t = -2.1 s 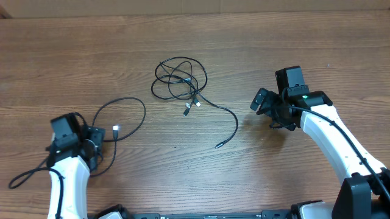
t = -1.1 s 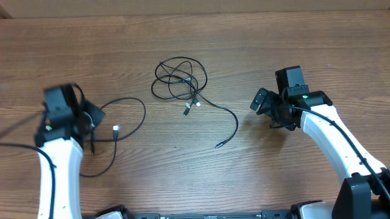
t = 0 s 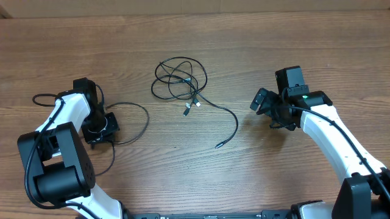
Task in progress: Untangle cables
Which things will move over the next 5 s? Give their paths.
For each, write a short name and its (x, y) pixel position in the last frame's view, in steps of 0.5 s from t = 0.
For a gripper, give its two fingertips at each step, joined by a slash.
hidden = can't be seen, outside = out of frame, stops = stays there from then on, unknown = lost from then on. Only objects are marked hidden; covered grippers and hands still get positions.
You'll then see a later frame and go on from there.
black USB cable: (112, 137) (95, 111) (73, 109) (66, 110) stops
robot's left gripper: (112, 140)/(112, 139) (87, 107)/(89, 107) (61, 110)/(63, 108) (48, 103)/(56, 94) (90, 92)/(98, 82) (145, 92)/(156, 86) (162, 96)/(175, 91) (160, 96)/(175, 88) (165, 88)/(178, 82) (168, 77)/(181, 71) (170, 75)/(180, 71)

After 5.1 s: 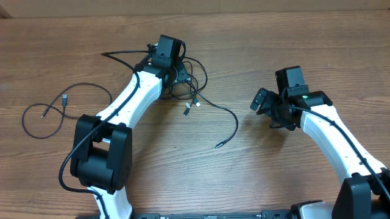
thin black cable with white tag: (182, 84) (183, 73) (185, 63) (192, 90) (193, 109) (195, 111) (206, 109) (216, 105) (215, 98) (177, 100) (161, 105)
thick black cable with silver plug: (190, 92) (194, 87) (199, 85) (210, 111) (210, 121) (211, 123) (219, 126) (230, 129) (250, 127) (214, 138) (186, 141)
robot's left gripper: (172, 75)/(178, 72) (175, 57)/(175, 57) (184, 35)/(184, 35) (194, 68)/(194, 68) (190, 96)/(190, 96) (197, 104)/(197, 104) (209, 94)/(209, 94) (216, 89)/(216, 89) (188, 72)/(188, 72) (150, 59)/(150, 59) (149, 68)/(149, 68)
robot's right gripper: (254, 104)/(279, 118) (254, 104)/(279, 118) (254, 104)/(279, 118) (254, 104)/(279, 118) (249, 98)/(272, 111) (231, 104)/(251, 116) (217, 109)/(234, 117) (217, 119)/(241, 127) (241, 118)/(267, 129) (261, 117)/(287, 131) (246, 114)/(269, 128)

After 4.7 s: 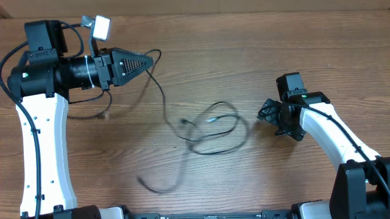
thin black cable with white tag: (162, 101) (160, 107) (162, 106) (156, 113) (154, 123) (155, 128) (157, 131) stops
thick black cable with silver plug: (199, 143) (180, 140) stops
robot's left gripper: (150, 60)/(150, 60) (149, 68)/(149, 68) (148, 68)/(148, 68) (138, 90)/(138, 90) (139, 111)/(140, 111) (146, 128)/(146, 128) (158, 133)/(158, 133) (162, 135)/(162, 135) stops
robot's right gripper: (263, 117)/(288, 131) (237, 116)/(259, 128) (215, 130)/(239, 136) (212, 130)/(237, 134) (212, 130)/(237, 133) (212, 128)/(237, 132) (195, 130)/(220, 132) (188, 131)/(213, 131) (189, 131)/(214, 131) (190, 131)/(212, 131) (191, 130)/(209, 131)

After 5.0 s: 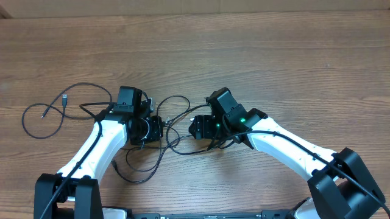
thin black cable with white tag: (159, 133) (159, 130) (158, 130) (158, 130) (158, 129) (159, 129) (161, 127) (169, 124) (169, 124) (172, 128) (173, 129)
robot's left gripper: (162, 134)/(162, 134) (160, 128)/(160, 128) (156, 128)/(157, 128) (157, 128)/(158, 128) (159, 128)/(159, 128) (159, 128)/(159, 128) (160, 126)/(160, 126) (160, 123)/(160, 123) stops
robot's right gripper: (191, 130)/(209, 131) (188, 123)/(194, 124) (178, 133)/(185, 133) (175, 133)/(180, 132) (172, 133)/(180, 133) (174, 133)/(177, 133) (181, 133)/(181, 133) (190, 136)/(190, 136) (186, 141)/(186, 141) (187, 152)/(187, 152) (198, 155)/(198, 155)

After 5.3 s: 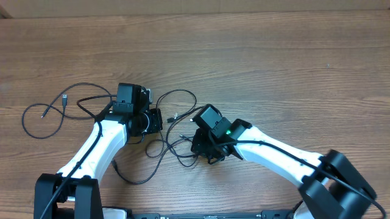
robot's left gripper: (160, 123)/(160, 123) (160, 122)/(160, 122) (158, 123)/(159, 123) (148, 135)/(158, 132) (143, 138)/(154, 135) (149, 132)/(156, 130) (155, 127)/(160, 126) (155, 130)/(160, 128) (140, 143)/(145, 142) (142, 152)/(147, 151) (144, 153)/(144, 153)
robot's right gripper: (196, 151)/(196, 151) (189, 144)/(193, 146) (189, 142)/(198, 145) (194, 137)/(203, 141) stops

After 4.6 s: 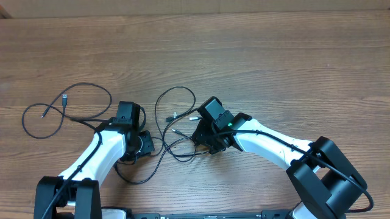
thin black cable with white tag: (170, 125) (170, 121) (166, 107) (158, 87) (151, 67) (116, 68) (110, 76) (103, 89) (83, 106) (69, 121) (71, 131)
thick black cable with silver plug: (177, 141) (177, 141) (176, 139) (174, 136) (172, 133) (168, 134) stops
robot's left gripper: (142, 152)/(147, 151) (144, 149)/(144, 149) (141, 110)/(141, 110) (138, 70)/(138, 70) (117, 30)/(118, 30) (78, 29)/(78, 29) (69, 29)/(69, 29) (54, 25)/(54, 25) outside/(0, 68) (28, 95)/(33, 88) (58, 98)/(72, 78)

